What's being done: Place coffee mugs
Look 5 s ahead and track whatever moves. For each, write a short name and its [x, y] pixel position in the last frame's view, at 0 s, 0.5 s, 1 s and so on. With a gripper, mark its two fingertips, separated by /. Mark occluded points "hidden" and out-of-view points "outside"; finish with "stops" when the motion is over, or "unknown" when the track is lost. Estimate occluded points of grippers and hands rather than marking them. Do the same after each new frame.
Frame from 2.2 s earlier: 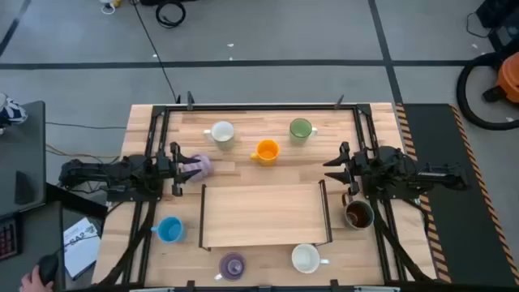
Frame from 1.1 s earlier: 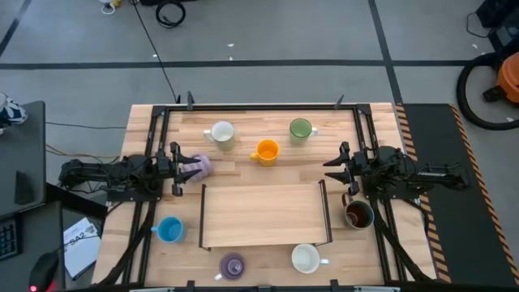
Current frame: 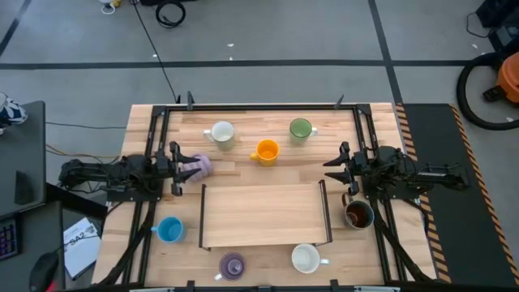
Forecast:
robot's left gripper: [201, 160]/[202, 169] [197, 150]/[197, 158] [188, 135]/[193, 144] [188, 131]/[193, 141] [191, 132]/[199, 141] [196, 121]/[205, 132] [198, 121]/[205, 131] [201, 128]/[206, 139] [206, 125]/[210, 136] [208, 128]/[210, 135] [209, 130]/[210, 132]

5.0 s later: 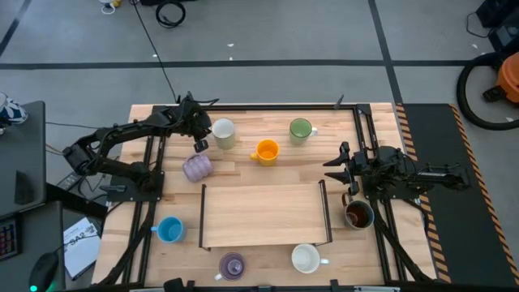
pale green mug with white interior: [222, 134] [228, 134] [233, 135] [238, 150] [242, 169] [246, 188] [246, 191] [245, 191] [244, 191] [246, 193] [248, 194]
robot's left gripper: [209, 130]/[210, 132] [210, 129]/[211, 131] [219, 129]/[220, 131] [232, 126]/[232, 130] [240, 147]/[239, 151] [237, 171]/[236, 175] [238, 175]/[237, 178] [237, 174]/[236, 179] [238, 173]/[236, 180] [238, 175]/[235, 185] [241, 175]/[238, 185]

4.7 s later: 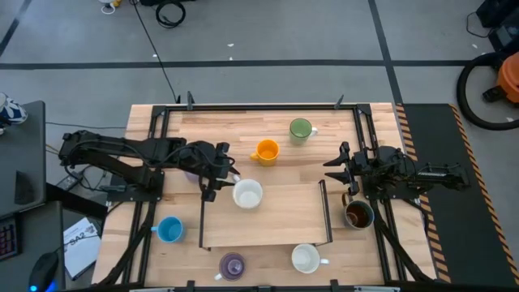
lilac ribbed mug: [197, 168] [197, 168] [197, 168] [197, 168] [197, 168] [197, 168] [197, 168] [196, 168] [193, 171] [187, 173] [181, 175]
robot's left gripper: [240, 175]/[237, 185] [240, 174]/[238, 185] [228, 154]/[228, 165] [209, 133]/[211, 143] [219, 128]/[220, 136] [212, 136]/[211, 144] [210, 146]/[207, 153] [211, 155]/[207, 161] [203, 163]/[200, 167] [192, 163]/[189, 168] [194, 166]/[190, 171]

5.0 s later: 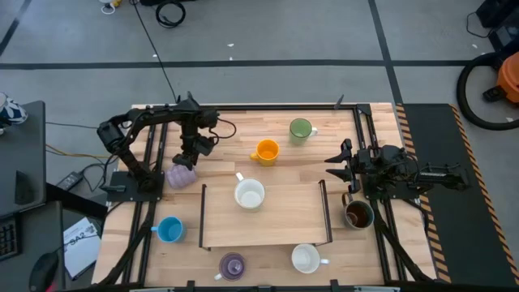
lilac ribbed mug: [181, 175] [178, 176] [176, 177] [173, 178] [173, 178] [174, 178] [178, 165] [191, 159] [205, 153] [216, 149] [218, 151]
robot's left gripper: [194, 166]/[190, 171] [195, 167]/[190, 172] [185, 169]/[181, 174] [176, 169]/[173, 174] [176, 169]/[175, 174] [176, 170]/[174, 174] [177, 168]/[176, 169] [202, 143]/[202, 144] [211, 141]/[211, 143] [214, 150]/[214, 153] [216, 149]/[216, 154]

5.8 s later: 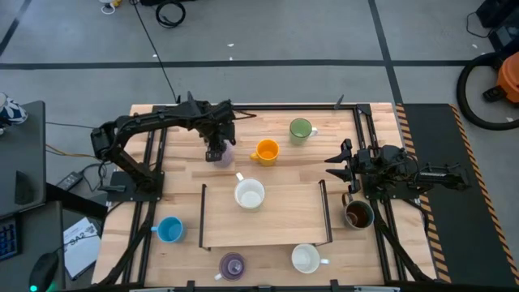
lilac ribbed mug: [221, 153] [221, 154] [221, 155] [221, 155] [221, 155] [220, 152] [219, 149] [218, 145] [214, 148] [211, 152] [210, 173]
robot's left gripper: [223, 142]/[223, 151] [218, 132]/[219, 140] [201, 144]/[203, 152] [203, 147]/[205, 154] [205, 147]/[207, 155] [206, 148]/[207, 152] [206, 149]/[207, 151] [205, 145]/[205, 147] [197, 137]/[197, 140] [195, 146]/[194, 149] [194, 165]/[192, 168]

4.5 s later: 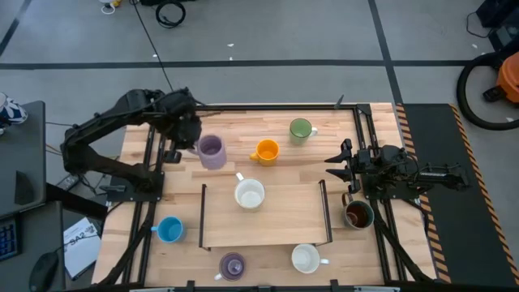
lilac ribbed mug: [211, 152] [210, 173] [212, 191] [215, 201] [218, 203] [222, 201] [222, 201] [223, 200] [223, 199] [225, 197] [226, 196]
robot's left gripper: [195, 146]/[194, 149] [194, 165]/[192, 168] [201, 179]/[198, 182] [205, 186]/[202, 189] [211, 188]/[208, 190] [215, 185]/[212, 188] [216, 184]/[212, 187] [216, 183]/[212, 186] [216, 182]/[213, 185] stops

